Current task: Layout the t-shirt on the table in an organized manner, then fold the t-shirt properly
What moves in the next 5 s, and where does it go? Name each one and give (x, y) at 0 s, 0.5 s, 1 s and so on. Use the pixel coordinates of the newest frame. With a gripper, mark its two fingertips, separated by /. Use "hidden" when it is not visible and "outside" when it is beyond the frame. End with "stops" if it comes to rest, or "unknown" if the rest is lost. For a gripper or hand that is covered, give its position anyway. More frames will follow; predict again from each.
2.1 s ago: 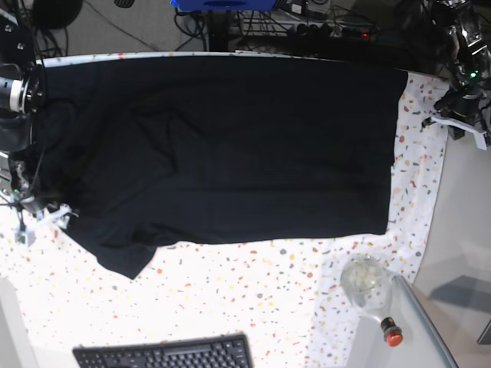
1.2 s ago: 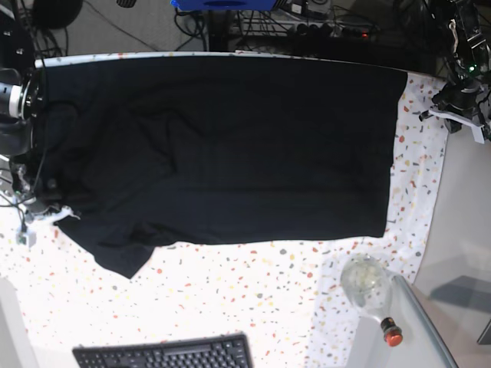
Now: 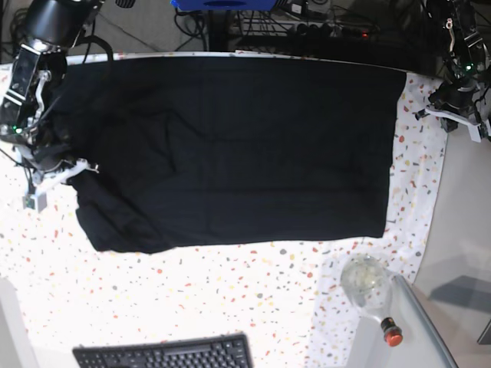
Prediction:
robot's left gripper: (448, 127)/(448, 127) (449, 128)/(449, 128) (447, 121)/(447, 121) (446, 122)/(446, 122) (446, 120)/(446, 120) (446, 115)/(446, 115) (428, 173)/(428, 173) (407, 214)/(375, 227) (384, 227)/(355, 234) (365, 232)/(364, 232) (370, 241)/(369, 241)
robot's right gripper: (71, 185)/(70, 185) (64, 237)/(43, 228) (76, 220)/(54, 215) (78, 218)/(55, 212) (92, 209)/(69, 204) (83, 202)/(82, 201) (77, 224)/(76, 224) (77, 215)/(76, 215) (76, 220)/(75, 220) (70, 227)/(70, 227) (62, 245)/(61, 245)

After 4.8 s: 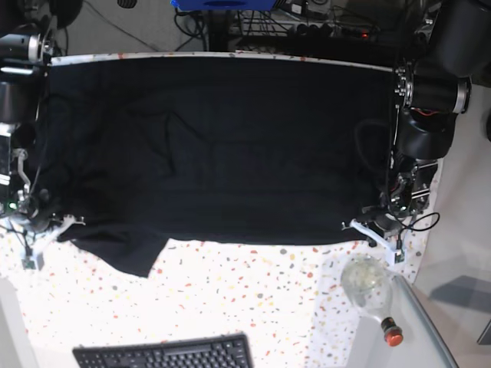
black t-shirt: (212, 153) (210, 155) (209, 155) (207, 151) (203, 138) (203, 126) (209, 117) stops
robot's left gripper: (369, 237)/(368, 237) (377, 234)/(376, 234) (384, 225)/(382, 225) (383, 208)/(382, 208) (386, 185)/(385, 185) (392, 150)/(391, 150) (394, 143)/(393, 143) (395, 144)/(393, 144) (417, 145)/(383, 148) (466, 130)/(448, 139) (451, 112)/(451, 112)
robot's right gripper: (56, 237)/(55, 236) (67, 252)/(67, 252) (78, 243)/(77, 243) (63, 241)/(63, 241) (53, 218)/(52, 218) (49, 184)/(48, 184) (53, 160)/(53, 160) (60, 150)/(59, 150) (54, 170)/(23, 171) (90, 239)/(64, 238) (109, 227)/(84, 226)

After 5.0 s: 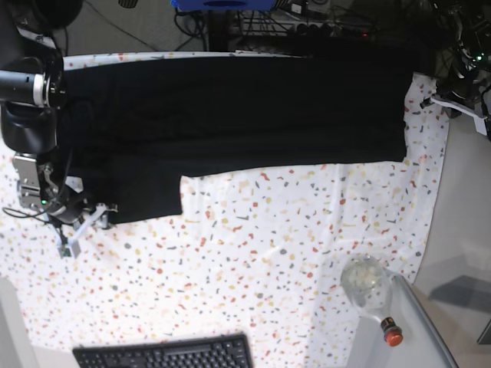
black t-shirt: (210, 117) (210, 117) (215, 113) (218, 111) stops
robot's left gripper: (451, 112)/(451, 112) (454, 114)/(454, 114) (462, 122)/(461, 122) (461, 126)/(461, 126) (461, 121)/(461, 121) (457, 114)/(457, 114) (455, 114)/(455, 115) (454, 117)/(454, 117) (454, 118)/(454, 118) (418, 121)/(415, 121) (415, 128)/(384, 135)
robot's right gripper: (109, 227)/(84, 226) (101, 217)/(100, 217) (121, 165)/(120, 166) (131, 119)/(129, 119) (164, 100)/(151, 105) (160, 146)/(160, 146) (175, 142)/(175, 142) (138, 162)/(138, 162) (128, 125)/(128, 125) (106, 143)/(106, 143) (107, 134)/(107, 134)

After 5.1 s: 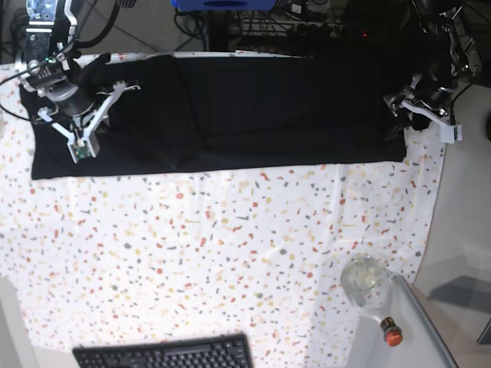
black t-shirt: (218, 110) (237, 117) (236, 119) (228, 120) (217, 121) (212, 121) (209, 122) (206, 122) stops
robot's left gripper: (412, 128)/(382, 136) (390, 136)/(388, 136) (403, 135)/(400, 135) (337, 138)/(334, 138) (284, 145)/(281, 145) (265, 150)/(262, 149) (257, 148)/(254, 148) (257, 150)/(254, 150) (243, 148)/(201, 135) (312, 147)/(292, 144) (428, 103)/(427, 103)
robot's right gripper: (107, 134)/(107, 134) (106, 134)/(106, 134) (106, 132)/(105, 132) (106, 131)/(105, 131) (103, 131)/(103, 131) (103, 131)/(103, 131) (103, 132)/(103, 132) (103, 131)/(103, 131) (103, 131)/(103, 131) (105, 134)/(105, 134) (193, 160)/(179, 167)

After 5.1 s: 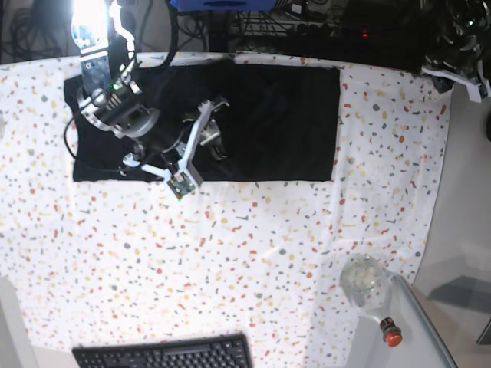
robot's left gripper: (439, 89)/(439, 89) (454, 69)/(454, 69) (454, 71)/(454, 71) (454, 73)/(454, 73) (427, 88)/(427, 88) (421, 94)/(421, 94) (422, 94)/(422, 94) (432, 92)/(432, 92) stops
robot's right gripper: (217, 163)/(189, 177) (247, 161)/(217, 177) (229, 182)/(226, 184) (234, 182)/(215, 193) (240, 110)/(213, 125) (242, 97)/(223, 107) (251, 105)/(231, 114) (244, 113)/(243, 113) (231, 121)/(230, 121) (220, 114)/(219, 114) (242, 120)/(223, 127)

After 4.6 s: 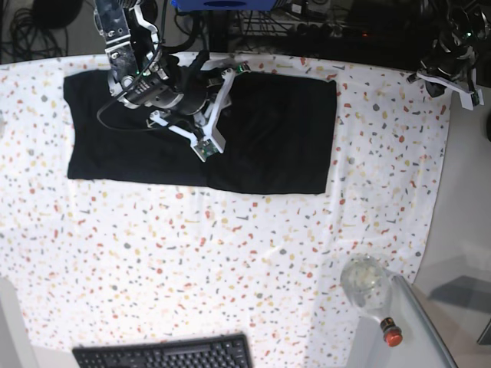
black t-shirt: (203, 130) (203, 130) (203, 130) (202, 129) (198, 129) (197, 128) (196, 129) (192, 130) stops
robot's left gripper: (433, 92)/(433, 92) (433, 90)/(433, 90) (433, 89)/(433, 89) (433, 90)/(433, 90) (432, 90)/(432, 90) (426, 91)/(426, 91) (421, 89)/(421, 89) (421, 84)/(421, 84) (413, 97)/(413, 97) (391, 113)/(390, 113) (385, 120)/(385, 120)
robot's right gripper: (227, 115)/(222, 118) (241, 117)/(223, 124) (233, 122)/(232, 122) (221, 124)/(220, 124) (205, 112)/(204, 112) (224, 142)/(204, 148) (221, 198)/(220, 198) (187, 196)/(187, 196) (118, 187)/(84, 175) (71, 160)/(44, 144) (101, 133)/(77, 127)

